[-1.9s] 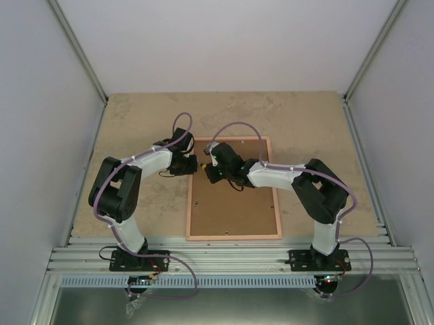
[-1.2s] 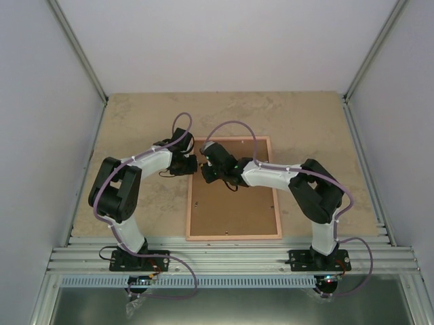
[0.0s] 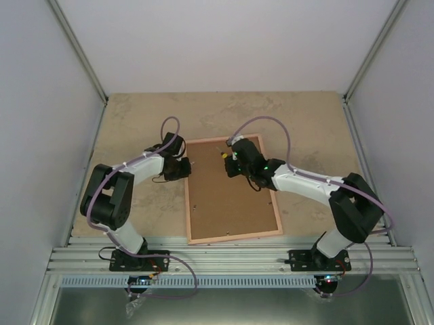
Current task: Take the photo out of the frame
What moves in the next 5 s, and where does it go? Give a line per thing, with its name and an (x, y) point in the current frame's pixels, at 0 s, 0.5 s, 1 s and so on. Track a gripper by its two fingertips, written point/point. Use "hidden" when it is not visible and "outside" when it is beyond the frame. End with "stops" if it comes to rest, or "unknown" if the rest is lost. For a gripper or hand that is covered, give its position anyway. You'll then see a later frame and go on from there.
wooden picture frame: (229, 187) (225, 183) (225, 183) (225, 183) (225, 183) (225, 183) (237, 173) (245, 170) (247, 176) (250, 182) (250, 183)
yellow and black screwdriver: (224, 156) (237, 156) (243, 153) (246, 153) (249, 157) (250, 159) (250, 159) (246, 160) (239, 161) (228, 164) (215, 167)
robot's left gripper: (185, 174)/(188, 173) (180, 184)/(183, 182) (174, 146)/(189, 144) (181, 136)/(198, 142) (191, 134)/(205, 141) (198, 139)/(205, 143) (200, 140)/(202, 142) (194, 149)/(197, 150) (194, 164)/(197, 164) (195, 176)/(198, 176) (194, 179)/(198, 178)
robot's right gripper: (226, 159)/(229, 158) (239, 160)/(243, 159) (245, 156)/(249, 155) (248, 157)/(252, 156) (251, 161)/(255, 160) (252, 162)/(256, 161) (252, 163)/(256, 161) (250, 164)/(253, 163) (242, 164)/(246, 162) (230, 166)/(233, 164) (216, 169)/(219, 167)

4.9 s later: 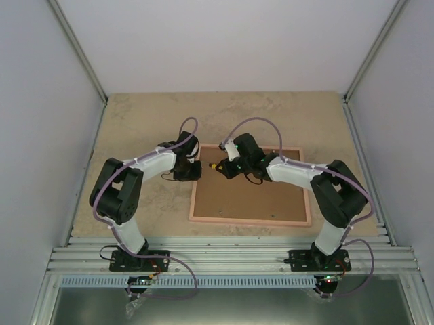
yellow and black screwdriver: (215, 167) (213, 169) (212, 170) (212, 171) (212, 172) (213, 173) (216, 174) (226, 171) (238, 168) (242, 167) (243, 166)
robot's left gripper: (195, 179)/(198, 178) (194, 179)/(198, 179) (194, 179)/(197, 179) (194, 179)/(197, 179) (194, 179)/(197, 179) (193, 179)/(197, 179) (193, 179)/(196, 178) (187, 172)/(198, 171) (191, 147)/(207, 148) (195, 142)/(211, 149) (200, 137)/(215, 145)
robot's right gripper: (217, 168)/(219, 166) (214, 171)/(217, 170) (213, 171)/(216, 169) (213, 173)/(216, 171) (214, 174)/(216, 172) (215, 175)/(218, 173) (218, 175)/(221, 173) (227, 175)/(230, 173) (242, 170)/(245, 168) (244, 169)/(247, 168) (245, 169)/(249, 167)

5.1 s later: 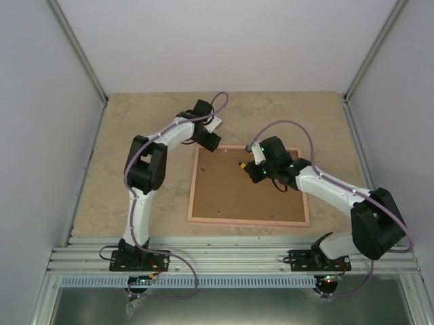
wooden picture frame: (249, 183) (249, 183) (250, 177) (252, 162) (248, 155) (244, 161) (242, 164) stops
yellow and black screwdriver: (243, 166) (243, 166) (243, 166) (242, 167) (237, 166) (229, 174) (219, 183) (216, 184) (215, 182) stops
robot's left gripper: (202, 138)/(216, 147) (206, 142)/(219, 150) (206, 142)/(214, 147) (201, 150)/(206, 152) (197, 165)/(201, 166) (197, 180)/(201, 180) (193, 187)/(200, 186) stops
robot's right gripper: (246, 168)/(249, 167) (246, 169)/(249, 167) (246, 169)/(249, 167) (244, 170)/(247, 168) (240, 168)/(243, 166) (231, 177)/(233, 175) (222, 185)/(225, 183) (218, 185)/(221, 183) (218, 183)/(220, 181) (218, 181)/(220, 179) (221, 178)/(224, 176)

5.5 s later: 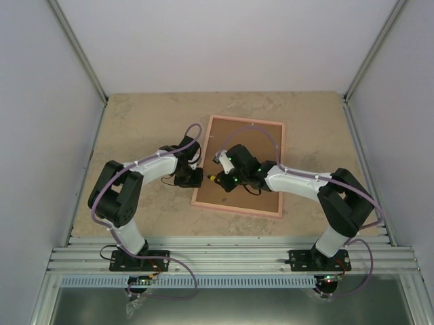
wooden picture frame: (242, 164) (242, 164) (242, 164) (242, 164) (242, 164) (241, 166) (239, 172) (237, 179) stops
yellow and black screwdriver: (214, 178) (214, 179) (215, 180) (215, 180) (215, 180) (219, 175) (225, 169) (227, 166) (229, 165) (226, 162) (221, 159)
robot's left gripper: (196, 186)/(200, 186) (196, 186)/(200, 186) (196, 186)/(200, 186) (196, 186)/(200, 186) (196, 186)/(200, 186) (196, 186)/(200, 186) (194, 199)/(198, 199) (189, 186)/(202, 185) (191, 161)/(205, 161) (195, 159)/(203, 159) (198, 160)/(202, 160)
robot's right gripper: (215, 180)/(218, 178) (216, 181)/(219, 179) (217, 182)/(220, 180) (217, 182)/(220, 180) (218, 182)/(221, 180) (221, 178)/(225, 176) (227, 171)/(231, 169) (229, 168)/(232, 166) (231, 168)/(234, 166) (231, 166)/(234, 164) (224, 161)/(227, 159)

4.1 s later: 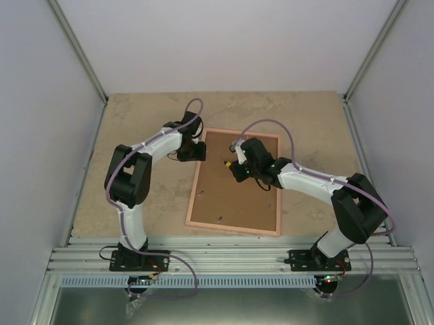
wooden picture frame: (237, 179) (237, 181) (237, 183) (237, 183) (237, 183) (237, 184) (237, 186) (236, 189) stops
yellow and black screwdriver: (229, 165) (225, 161) (220, 158) (216, 157) (215, 157) (214, 158) (214, 159) stops
robot's left gripper: (192, 159)/(204, 159) (197, 159)/(203, 159) (198, 161)/(202, 161) (198, 163)/(202, 163) (199, 163)/(202, 163) (198, 163)/(202, 163) (198, 165)/(201, 165) (196, 167)/(200, 167) (195, 168)/(201, 168) (194, 175)/(201, 175) (196, 175)/(200, 174)
robot's right gripper: (231, 167)/(234, 165) (230, 166)/(233, 164) (222, 160)/(226, 159) (217, 158)/(220, 156) (216, 160)/(219, 158) (216, 160)/(219, 158) (215, 161)/(218, 159) stops

